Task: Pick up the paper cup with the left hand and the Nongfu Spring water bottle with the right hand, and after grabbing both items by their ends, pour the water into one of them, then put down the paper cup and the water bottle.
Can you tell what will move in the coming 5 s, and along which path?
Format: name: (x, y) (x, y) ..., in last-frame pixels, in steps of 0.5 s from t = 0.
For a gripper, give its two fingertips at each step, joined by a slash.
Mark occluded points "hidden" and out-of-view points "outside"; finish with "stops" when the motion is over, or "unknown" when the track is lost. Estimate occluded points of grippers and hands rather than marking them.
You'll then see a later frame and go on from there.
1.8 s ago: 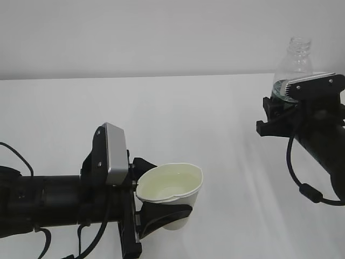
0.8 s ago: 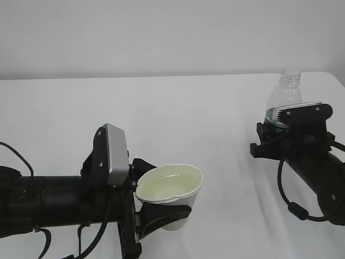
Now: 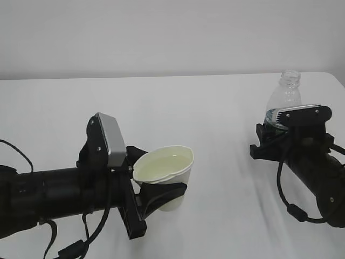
white paper cup: (164, 177) (153, 154) (137, 138) (116, 126) (91, 115) (70, 110) (50, 107) (37, 118) (34, 129) (37, 136) (38, 138)
clear water bottle with green label: (281, 113) (280, 116) (280, 116) (280, 116) (275, 117) stops
robot's left gripper: (172, 165)/(183, 186) (157, 144)/(171, 159) (140, 130)/(156, 142) (116, 119)/(133, 128) (91, 111)/(108, 116) (70, 108)/(88, 110) (48, 106)/(68, 106) (25, 111)/(45, 110) (32, 127)/(51, 127) (34, 134)/(53, 135) (33, 135)/(56, 135)
robot's right gripper: (260, 129)/(282, 125) (260, 132)/(282, 128) (259, 132)/(281, 128) (259, 132)/(281, 128) (254, 133)/(275, 128) stops

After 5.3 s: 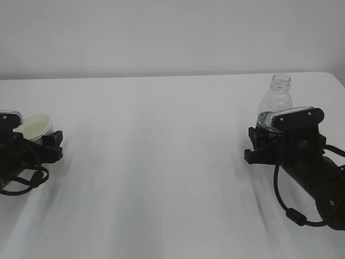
clear water bottle with green label: (273, 117) (273, 117) (273, 117) (275, 116) (281, 116) (278, 118) (276, 120) (275, 121) (275, 124) stops
robot's left gripper: (32, 134)/(60, 135) (21, 149)/(50, 150) (16, 156)/(46, 159) (27, 147)/(55, 152) (33, 148)/(60, 154) (33, 148)/(61, 154) (34, 148)/(61, 155) (34, 148)/(61, 155) (35, 148)/(62, 155) (35, 149)/(62, 155) (30, 145)/(58, 151)
robot's right gripper: (252, 133)/(274, 128) (252, 133)/(274, 128) (252, 133)/(274, 128) (252, 133)/(274, 128) (259, 131)/(281, 128) (258, 136)/(280, 133) (254, 136)/(275, 133) (254, 136)/(275, 133) (253, 142)/(283, 138) (261, 139)/(292, 135) (266, 144)/(297, 139)

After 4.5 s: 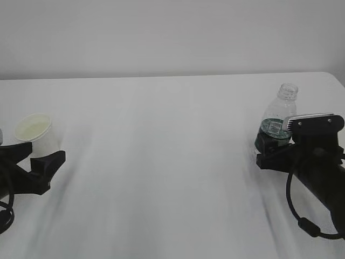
robot's left gripper: (34, 149)/(61, 156) (30, 144)/(58, 150) (13, 144)/(43, 149) outside/(27, 133) outside/(3, 109) outside outside outside stops
robot's right gripper: (261, 139)/(292, 135) (266, 144)/(297, 139) (274, 137)/(307, 132) (285, 134)/(319, 128) (293, 116)/(329, 111) (308, 101)/outside (337, 83)/outside outside outside outside outside

